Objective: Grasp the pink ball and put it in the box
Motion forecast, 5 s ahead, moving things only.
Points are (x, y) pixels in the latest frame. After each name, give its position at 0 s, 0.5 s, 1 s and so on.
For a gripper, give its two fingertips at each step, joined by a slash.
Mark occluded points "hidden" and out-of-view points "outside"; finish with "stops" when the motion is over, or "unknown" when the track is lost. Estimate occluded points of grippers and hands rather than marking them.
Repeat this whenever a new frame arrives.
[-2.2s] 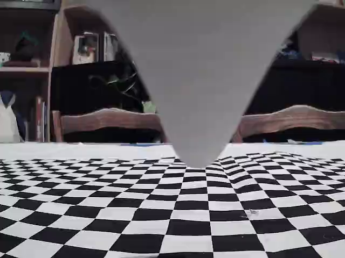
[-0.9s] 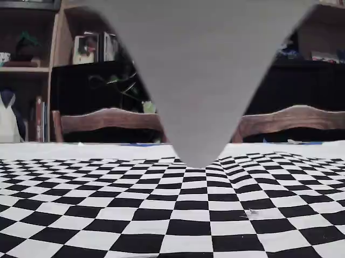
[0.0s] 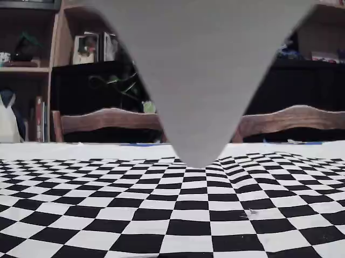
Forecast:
white robot gripper: (196, 161)/(198, 164) (196, 161)/(198, 164) (196, 161)/(198, 164) (196, 161)/(198, 164) (196, 155)/(198, 158) (196, 143)/(198, 146) outside outside outside outside outside

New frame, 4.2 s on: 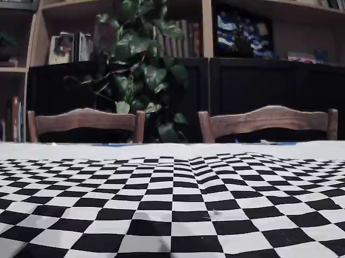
pink faceted ball: hidden hidden hidden (319, 178) (240, 180) (184, 181) (170, 181) (165, 181) stops
white robot gripper: outside outside outside outside outside outside outside outside outside (93, 7)/(216, 6) (90, 37)/(213, 33)

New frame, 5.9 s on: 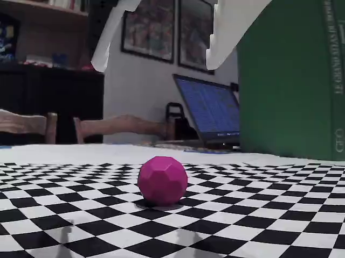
pink faceted ball: (163, 181) (160, 181) (161, 180) (164, 180) (170, 180) (172, 180) (167, 180) (162, 180) stops
white robot gripper: (100, 68)/(211, 67) (103, 96)/(210, 95) (108, 116)/(209, 116) (114, 135)/(208, 135) (115, 146)/(208, 148) (117, 155)/(208, 158) (118, 162)/(207, 165) (120, 168)/(207, 172) (122, 174)/(206, 177) (123, 177)/(206, 181) (124, 183)/(206, 187)

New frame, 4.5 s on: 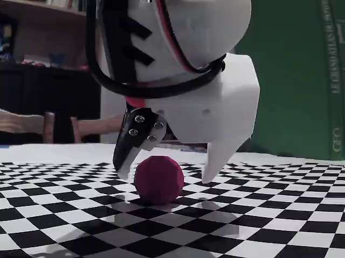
pink faceted ball: (159, 180) (161, 180) (163, 180) (171, 177) (183, 173) (182, 128) (181, 83) (181, 39) (180, 30) (180, 24) (180, 20)
white robot gripper: (123, 177)/(206, 181) (124, 183)/(206, 187) (124, 189)/(206, 194) (136, 191)/(207, 194) (156, 189)/(208, 190) (155, 146)/(208, 147) (153, 103)/(207, 104) (152, 60)/(207, 61) (151, 52)/(205, 52) (151, 46)/(205, 46) (151, 42)/(205, 42)

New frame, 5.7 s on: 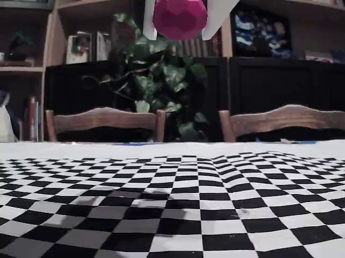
pink faceted ball: (180, 15) (180, 18) (180, 20) (180, 19) (180, 18) (181, 18) (181, 27) (181, 42) (182, 56) (182, 67) (182, 76)
white robot gripper: (151, 37)/(206, 37) (151, 40)/(206, 40) (150, 42)/(205, 42) (151, 41)/(206, 41) (151, 40)/(206, 40) (151, 40)/(206, 40) (153, 48)/(206, 48) (155, 60)/(204, 60) (157, 72)/(203, 72) (159, 80)/(202, 81) (160, 88)/(201, 89)

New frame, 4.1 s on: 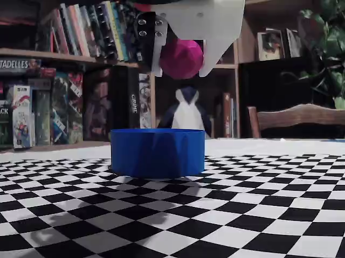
pink faceted ball: (182, 59) (182, 69) (182, 78) (182, 86) (182, 94) (182, 102) (182, 106) (182, 107) (182, 107) (182, 108) hidden
white robot gripper: (158, 74)/(203, 74) (159, 82)/(202, 82) (160, 90)/(201, 90) (161, 97)/(200, 97) (162, 104)/(200, 104) (162, 110)/(199, 110) (161, 114)/(199, 114) (161, 115)/(199, 115) (161, 115)/(199, 116) (161, 115)/(199, 116) (154, 104)/(198, 107)

